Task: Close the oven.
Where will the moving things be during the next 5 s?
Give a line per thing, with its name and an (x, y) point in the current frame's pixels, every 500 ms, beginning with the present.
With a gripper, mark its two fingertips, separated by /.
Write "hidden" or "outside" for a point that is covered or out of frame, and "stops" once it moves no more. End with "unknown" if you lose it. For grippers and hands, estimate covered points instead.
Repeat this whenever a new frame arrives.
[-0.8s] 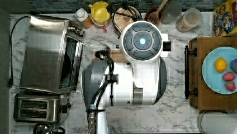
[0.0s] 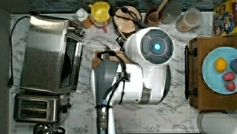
toaster oven glass door: (92, 69) (92, 69) (92, 69) (92, 69) (92, 69) (92, 69) (92, 69) (92, 69) (90, 69) (84, 67) (76, 65)
gripper: (130, 52)/(126, 49) (135, 68)/(132, 66) (135, 75)/(132, 73) (129, 71)/(126, 70) (120, 77)/(118, 77) (117, 75)/(115, 74) (109, 74)/(107, 73) (107, 74)/(105, 73) (106, 74)/(104, 73) (94, 71)/(92, 71) (74, 70)/(71, 70)

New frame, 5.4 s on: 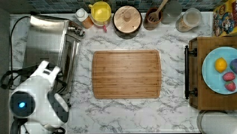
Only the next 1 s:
gripper: (54, 72)/(51, 73) (58, 68)/(55, 68) (74, 59)/(71, 59)

